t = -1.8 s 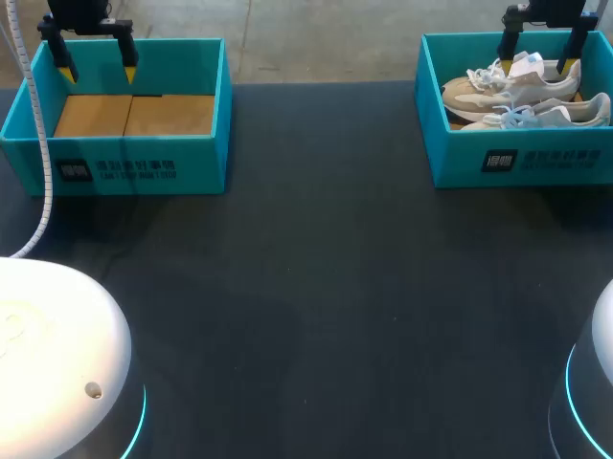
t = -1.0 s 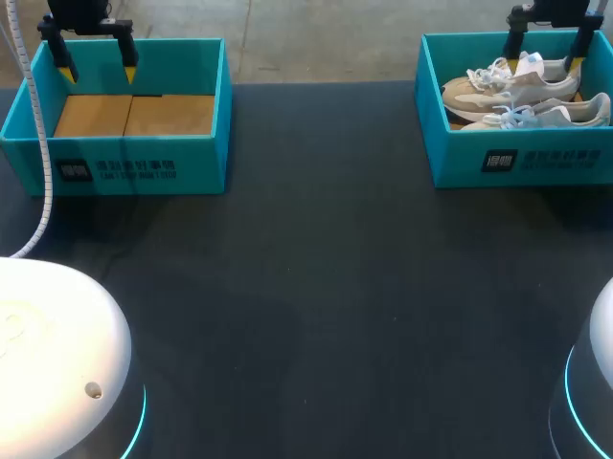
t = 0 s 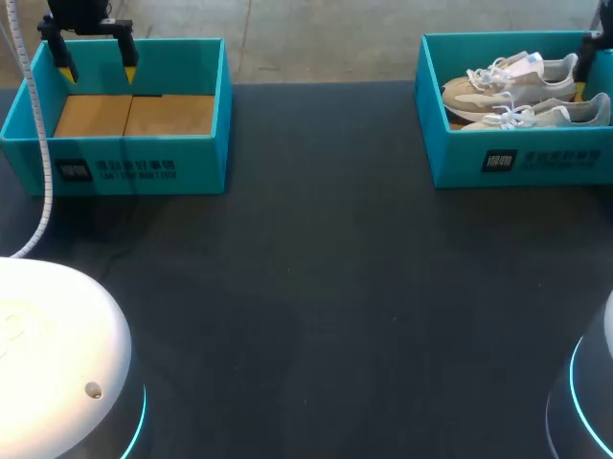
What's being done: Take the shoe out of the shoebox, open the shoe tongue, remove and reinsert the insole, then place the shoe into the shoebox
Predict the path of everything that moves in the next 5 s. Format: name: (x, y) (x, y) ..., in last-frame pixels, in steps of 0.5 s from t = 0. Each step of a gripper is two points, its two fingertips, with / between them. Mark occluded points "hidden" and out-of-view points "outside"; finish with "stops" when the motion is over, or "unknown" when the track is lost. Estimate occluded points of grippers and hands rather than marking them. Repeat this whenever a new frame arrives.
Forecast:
white and beige sneaker: (533, 126) (533, 126) (533, 126) (533, 126) (532, 126) (532, 125) (531, 114) (532, 89) (531, 66) (522, 52) (515, 50)
robot's right gripper: (582, 93)/outside (591, 103)/outside (594, 104)/outside (590, 113)/(611, 112) (590, 123)/(610, 123) (600, 127)/(607, 126) (602, 119)/(607, 119) (611, 94)/outside outside (607, 49)/outside (600, 48)/(606, 48)

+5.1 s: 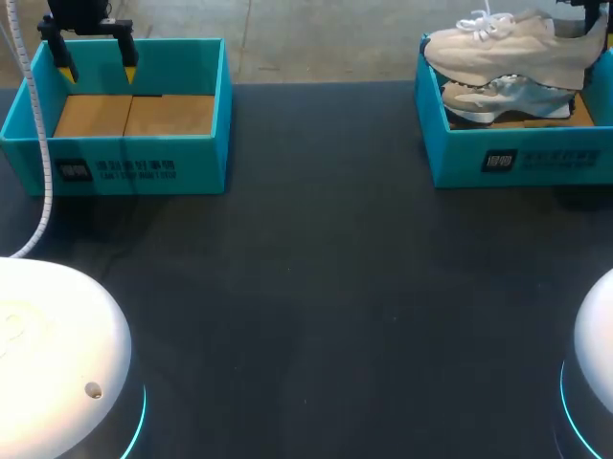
white and beige sneaker: (513, 50) (513, 50) (480, 68) (447, 87) (413, 125) (377, 167) (353, 199) (344, 217) (337, 233) (330, 248) (323, 263)
robot's right gripper: (600, 48)/(606, 48) (600, 48)/(606, 47) (582, 59)/(588, 58) (543, 85)/(549, 84) (501, 121)/(508, 120) (470, 163)/(477, 162) (448, 212)/(455, 212) (441, 227)/(447, 227) (441, 227)/(448, 227) (433, 235)/(440, 235) (417, 252)/(422, 252)

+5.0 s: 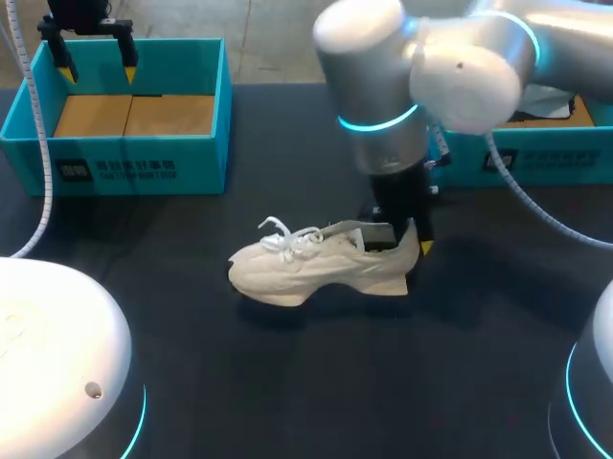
white and beige sneaker: (323, 263) (323, 273) (323, 284) stops
robot's right gripper: (417, 252)/(422, 252) (412, 264)/(417, 263) (411, 274)/(416, 273) (388, 275)/(419, 271) (370, 258)/(422, 241) (374, 260)/(417, 227) (384, 266)/(408, 226) (399, 259)/(416, 218) (439, 268)/(435, 222) (447, 269)/(443, 223) (450, 274)/(444, 227)

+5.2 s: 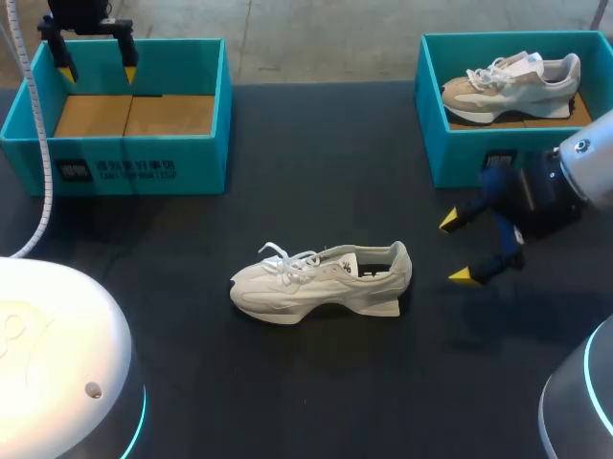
robot's right gripper: (453, 279)/(445, 233) (446, 283)/(440, 237) (446, 288)/(442, 243) (445, 286)/(440, 241) (446, 287)/(441, 245) (427, 289)/(424, 248) (410, 294)/(409, 253) (393, 300)/(394, 261) (382, 303)/(384, 264) (375, 307)/(378, 269) (378, 304)/(380, 267)

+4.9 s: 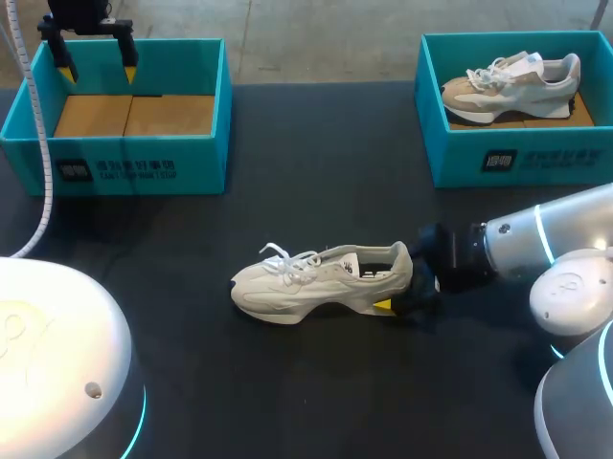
robot's left gripper: (78, 80)/(128, 79) (78, 80)/(128, 79) (78, 80)/(128, 79) (84, 84)/(134, 82) (115, 105)/(167, 102) (144, 126)/(198, 120) (190, 147)/(243, 141) (227, 169)/(280, 164) (257, 203)/(311, 204) (284, 221)/(337, 227) (309, 229)/(360, 241)

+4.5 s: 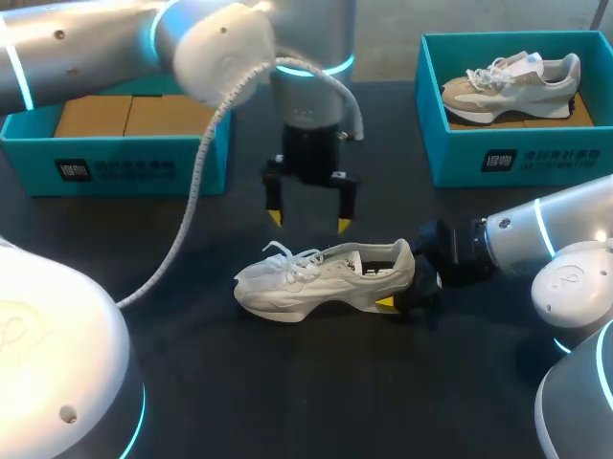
robot's left gripper: (284, 221)/(337, 227) (309, 229)/(360, 241) (319, 235)/(366, 251) (327, 244)/(372, 262) (314, 247)/(360, 265) (304, 243)/(350, 259) (316, 252)/(328, 255) (316, 252)/(318, 253) (295, 251)/(296, 252) (277, 254)/(279, 256) (261, 254)/(263, 256)

